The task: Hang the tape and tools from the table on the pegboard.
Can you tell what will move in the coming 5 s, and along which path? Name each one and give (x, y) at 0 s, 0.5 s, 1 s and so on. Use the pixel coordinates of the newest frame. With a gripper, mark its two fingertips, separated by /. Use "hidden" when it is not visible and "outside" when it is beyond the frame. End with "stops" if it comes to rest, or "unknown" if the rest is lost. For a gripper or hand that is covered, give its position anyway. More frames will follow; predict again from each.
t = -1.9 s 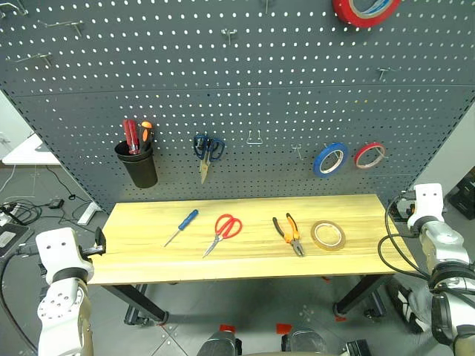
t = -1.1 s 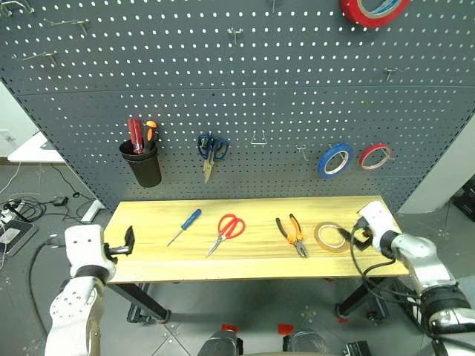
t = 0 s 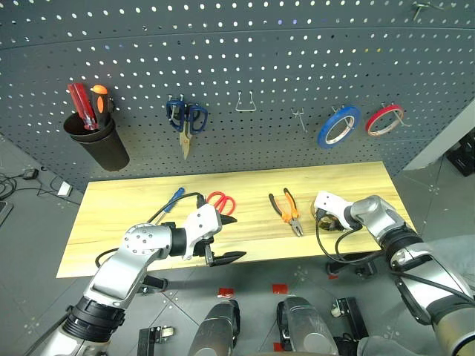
yellow tape roll: (328, 211) (339, 189) (315, 134) (290, 134) (287, 126) (291, 120) (289, 117) (285, 117) (289, 119) stops
orange and black pliers: (287, 212) (287, 212) (283, 211) (277, 210) (277, 209) (278, 205) (279, 202) (270, 180) (214, 98) (217, 65) (220, 42)
red-handled scissors: (216, 212) (215, 212) (212, 214) (205, 216) (204, 215) (206, 209) (207, 206) stops
blue-handled screwdriver: (168, 206) (167, 207) (163, 209) (156, 212) (155, 211) (157, 206) (156, 202) stops
left gripper: (246, 253)/(237, 220) (247, 224)/(231, 196) (249, 188)/(229, 164) (239, 201)/(219, 177) (199, 256)/(184, 227) (202, 255)/(188, 225) (205, 252)/(191, 222) (197, 235)/(177, 211) (185, 199)/(156, 184) (185, 186)/(155, 170) (185, 178)/(154, 162)
right gripper: (321, 225)/(327, 220) (331, 204)/(337, 201) (303, 151)/(308, 150) (289, 145)/(294, 143) (262, 203)/(285, 193) (271, 209)/(289, 202) (278, 209)/(287, 206) (269, 187)/(277, 184) (217, 125)/(226, 121) (219, 92)/(227, 88) (221, 67)/(229, 65)

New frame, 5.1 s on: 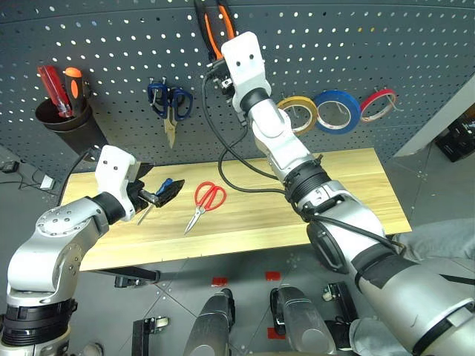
yellow tape roll: (295, 116) (288, 116) (286, 116) (285, 116) (286, 116) (289, 117) (285, 117) (281, 118) (273, 118) (275, 118) (278, 118)
orange and black pliers: (220, 46) (227, 65) (232, 76) (232, 76) (230, 77) (230, 79) (227, 80) (224, 81) (219, 82) stops
red-handled scissors: (206, 204) (206, 204) (205, 204) (205, 204) (205, 205) (206, 205) (191, 176) (176, 147) (165, 128) (171, 137) (149, 113)
blue-handled screwdriver: (156, 200) (156, 200) (155, 199) (155, 199) (154, 200) (155, 201) (153, 203) (152, 204) stops
left gripper: (185, 179)/(154, 164) (185, 186)/(155, 172) (188, 205)/(156, 193) (202, 225)/(173, 214) (200, 224)/(183, 217) (197, 216)/(191, 214) (183, 188)/(177, 186) (168, 160)/(162, 159) (158, 142)/(152, 141) (163, 154)/(157, 152) (142, 137)/(134, 135)
right gripper: (221, 70)/(229, 67) (226, 94)/(238, 91) (225, 138)/(251, 127) (219, 230)/(236, 201) (220, 231)/(237, 202) (226, 226)/(243, 198) (222, 203)/(242, 175) (217, 180)/(240, 151) (214, 165)/(240, 136) (213, 163)/(239, 134) (209, 162)/(236, 134)

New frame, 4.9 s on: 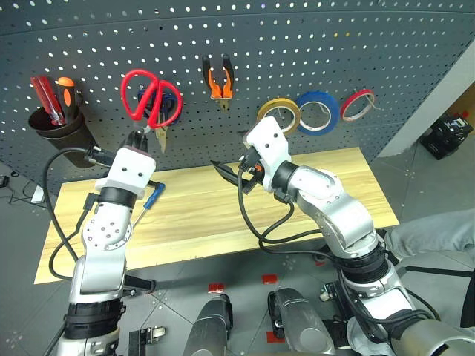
yellow tape roll: (278, 118) (278, 117) (278, 116) (276, 113) (275, 105) (272, 99) (275, 102) (284, 115) (282, 119) (276, 119) (269, 120)
orange and black pliers: (219, 82) (219, 81) (220, 79) (219, 75) (210, 66) (203, 59) (205, 61) (227, 76) (230, 81) (222, 83) (214, 85)
red-handled scissors: (148, 112) (152, 115) (155, 119) (154, 118) (144, 114) (134, 110) (134, 112) (161, 117) (165, 120) (159, 122) (153, 125)
blue-handled screwdriver: (148, 205) (148, 205) (148, 204) (147, 201) (142, 200) (139, 198) (138, 211) (64, 152) (6, 68) (31, 94) (56, 120)
left gripper: (142, 131)/(136, 130) (142, 158)/(126, 155) (142, 184)/(117, 181) (145, 196)/(116, 193) (144, 195)/(124, 192) (142, 195)/(135, 193) (142, 210)/(135, 207) (70, 156)/(57, 156) (15, 70)/(4, 71) (34, 82)/(10, 74) (53, 93)/(16, 76)
right gripper: (210, 160)/(237, 132) (202, 169)/(230, 141) (195, 177)/(223, 149) (186, 188)/(215, 158) (187, 193)/(214, 161) (189, 197)/(215, 162) (189, 190)/(213, 156) (180, 192)/(205, 154) (160, 162)/(192, 125) (158, 163)/(190, 127) (156, 165)/(187, 129)

